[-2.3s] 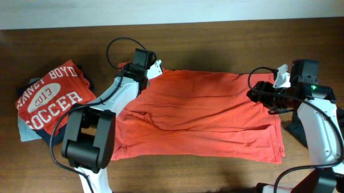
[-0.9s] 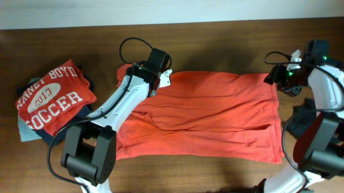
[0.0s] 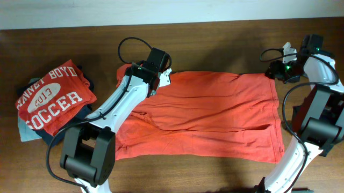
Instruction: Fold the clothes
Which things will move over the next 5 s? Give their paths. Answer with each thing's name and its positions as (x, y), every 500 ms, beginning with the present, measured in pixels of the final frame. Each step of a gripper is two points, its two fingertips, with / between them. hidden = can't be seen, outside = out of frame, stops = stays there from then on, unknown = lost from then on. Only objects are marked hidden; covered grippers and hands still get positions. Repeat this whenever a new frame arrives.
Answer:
red-orange T-shirt: (198, 115) (198, 115) (198, 115) (198, 118) (195, 123) (194, 126) stops
robot's left gripper: (138, 81)/(138, 81) (138, 81)/(138, 81) (138, 81)/(138, 81) (132, 88)/(132, 88) (135, 107)/(135, 107) (134, 119)/(134, 119) (133, 128)/(133, 128) (129, 116)/(140, 136) (144, 100)/(154, 116) (127, 90)/(142, 100) (130, 93)/(145, 102)
robot's right gripper: (265, 74)/(277, 76) (263, 75)/(272, 77) (270, 74)/(270, 74) (271, 80)/(271, 80) (275, 97)/(275, 97) (281, 102)/(281, 102) (281, 103)/(281, 103) (279, 102)/(280, 103) (274, 98)/(287, 100) (267, 88)/(280, 95) (261, 74)/(273, 81)

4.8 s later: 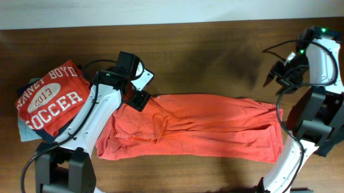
robot's left gripper: (130, 93)/(145, 102) (129, 92)/(146, 102) (129, 93)/(146, 103) (129, 93)/(146, 103) (129, 92)/(146, 103) (129, 92)/(146, 103) (129, 92)/(148, 103) (144, 99)/(153, 104) (141, 113)/(141, 113) stops
robot's right gripper: (262, 84)/(274, 91) (289, 67)/(313, 79) (253, 105)/(266, 117) (263, 111)/(271, 121) (268, 123)/(268, 123) (273, 128)/(273, 128) (275, 115)/(286, 125) (276, 103)/(282, 108) (271, 109)/(275, 112) (267, 109)/(269, 110) (277, 97)/(279, 98)

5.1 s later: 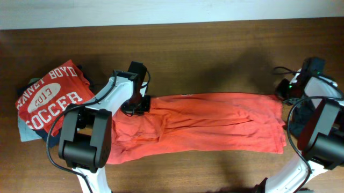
red-orange T-shirt: (193, 124) (190, 124) (188, 125) (187, 125) (184, 125) (180, 126) (186, 122) (197, 114) (206, 112) stops
robot's left gripper: (138, 113)/(141, 113) (123, 99)/(137, 100) (132, 115)/(147, 118) (130, 122)/(141, 123) (120, 124)/(134, 124) (115, 97)/(131, 97) (115, 93)/(131, 95) (115, 93)/(131, 95) (117, 92)/(134, 95) (120, 87)/(143, 93) (136, 87)/(148, 91)
robot's right gripper: (278, 97)/(281, 98) (282, 91)/(285, 94) (255, 111)/(259, 113) (258, 116)/(261, 118) (276, 103)/(281, 106) (247, 94)/(252, 97) (216, 110)/(221, 111) (235, 95)/(240, 96) (239, 89)/(250, 92) (247, 72)/(262, 76) (247, 77)/(262, 81)

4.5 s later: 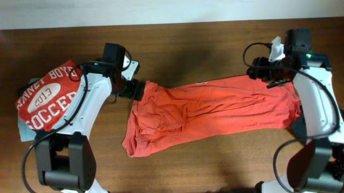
robot's left gripper: (120, 87)/(143, 93) (136, 87)/(148, 91) (134, 102)/(134, 102) (123, 103)/(133, 103) (125, 87)/(141, 88) (135, 88)/(145, 90) (133, 100)/(133, 100) (116, 98)/(123, 99) (112, 92)/(123, 92) (138, 108)/(142, 109) (141, 95)/(141, 95)
robot's right gripper: (247, 72)/(262, 76) (247, 77)/(262, 81) (246, 78)/(262, 83) (244, 84)/(256, 88) (240, 90)/(251, 94) (241, 92)/(251, 95) (251, 94)/(251, 94) (252, 94)/(252, 95) (251, 92)/(259, 96) (268, 67)/(282, 73) (268, 68)/(281, 74)

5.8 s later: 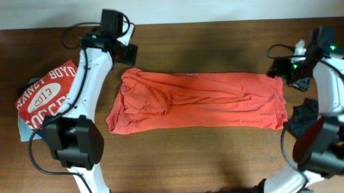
red-orange T-shirt: (198, 101) (198, 101) (198, 101) (198, 101) (198, 101) (198, 101) (197, 101) (197, 101) (197, 101) (218, 98) (233, 96)
robot's left gripper: (115, 50)/(132, 54) (112, 52)/(130, 57) (112, 56)/(130, 61) (111, 60)/(129, 65) (111, 60)/(130, 64) (111, 60)/(130, 64) (111, 60)/(129, 64) (111, 60)/(129, 64) (111, 60)/(129, 64) (108, 64)/(126, 69) (99, 47)/(121, 52)
robot's right gripper: (269, 76)/(289, 86) (284, 94)/(296, 104) (270, 92)/(280, 100) (278, 93)/(286, 101) (280, 97)/(287, 104) (273, 98)/(279, 105) (264, 102)/(267, 105) (261, 101)/(266, 107) (263, 105)/(263, 105) (298, 88)/(298, 88) (258, 60)/(258, 60)

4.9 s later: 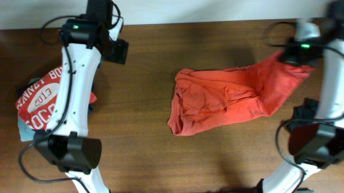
red-orange T-shirt: (235, 95) (225, 97) (215, 99) (211, 100) (209, 100) (207, 99) (206, 99) (206, 99) (206, 99) (203, 102) (200, 103)
robot's left gripper: (102, 53)/(123, 57) (97, 48)/(120, 53) (96, 49)/(119, 54) (96, 49)/(119, 54) (96, 49)/(119, 54) (96, 48)/(119, 53) (95, 46)/(119, 51) (94, 46)/(118, 51) (94, 43)/(119, 49) stops
robot's right gripper: (283, 60)/(284, 60) (196, 81)/(198, 81) (187, 90)/(201, 87) (216, 95)/(217, 95) (175, 85)/(175, 85) (202, 92)/(203, 93) (181, 130)/(181, 130) (188, 115)/(200, 111) (177, 117)/(187, 111) (183, 122)/(183, 121) (176, 119)/(177, 119)

